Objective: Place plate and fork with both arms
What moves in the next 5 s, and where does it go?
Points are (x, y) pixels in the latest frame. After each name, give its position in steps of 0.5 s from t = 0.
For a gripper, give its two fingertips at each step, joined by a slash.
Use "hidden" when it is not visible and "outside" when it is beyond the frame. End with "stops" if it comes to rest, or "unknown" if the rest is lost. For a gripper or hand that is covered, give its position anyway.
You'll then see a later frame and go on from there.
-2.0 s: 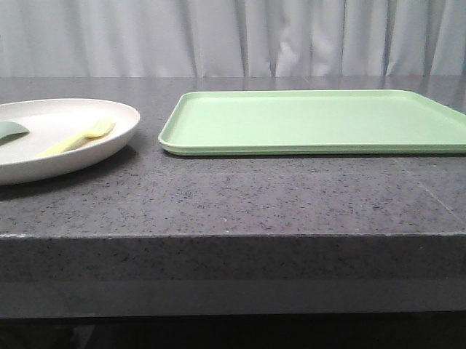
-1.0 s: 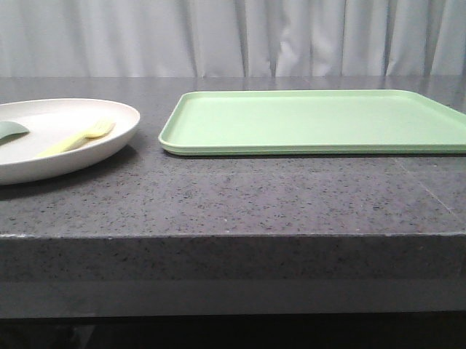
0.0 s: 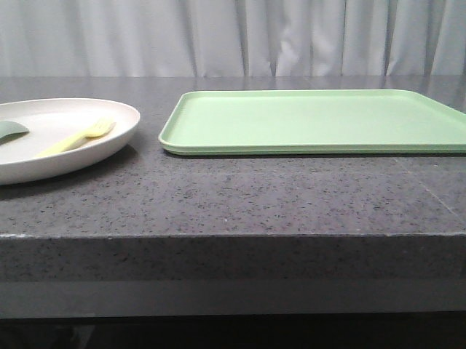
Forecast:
white round plate: (42, 140) (42, 140) (42, 140) (42, 140) (42, 140) (43, 140) (48, 136) (63, 103) (162, 65) (289, 87) (317, 98)
yellow plastic fork: (76, 139) (76, 139) (76, 139) (76, 139) (76, 139) (77, 139) (82, 137) (99, 115) (213, 67) (327, 90) (353, 100)
grey-green spoon: (3, 134) (3, 134) (3, 134) (3, 134) (3, 134) (4, 134) (8, 127) (27, 91) (127, 65) (248, 88) (277, 97)
robot's left gripper: outside outside outside outside outside outside outside outside (86, 56)/(88, 55) (233, 85)/(235, 84) (225, 100)/(228, 99)

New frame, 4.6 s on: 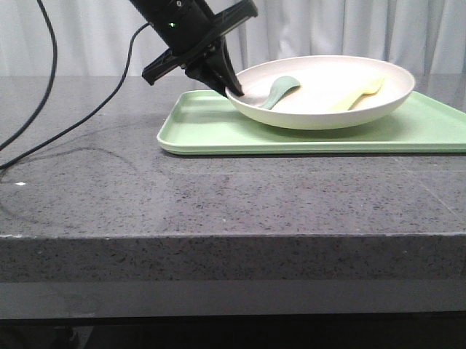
white round plate: (320, 92) (316, 99) (312, 106) stops
yellow plastic fork: (355, 95) (352, 102) (349, 109) (348, 111) (348, 111) (348, 111) (348, 111) (348, 111) (348, 111) (341, 109) (354, 61)
grey-green spoon: (278, 93) (276, 99) (274, 104) stops
robot's left gripper: (233, 88)/(234, 87) (223, 101)/(230, 97) (208, 37)/(228, 27) (151, 17)/(151, 17) outside outside outside outside outside outside outside
robot's right gripper: outside outside outside outside outside outside (344, 18)/(393, 37) (320, 82)/(365, 91) (312, 102)/(355, 111) (329, 108)/(338, 110) (356, 55)/(363, 57)

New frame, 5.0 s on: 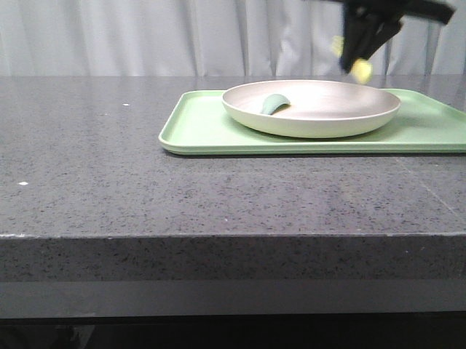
yellow plastic fork: (352, 60) (400, 92) (428, 115) (422, 122) stops
robot's right gripper: (353, 58)/(360, 60) (432, 76)/(440, 77) (424, 111)/(438, 112) outside outside outside outside outside stops

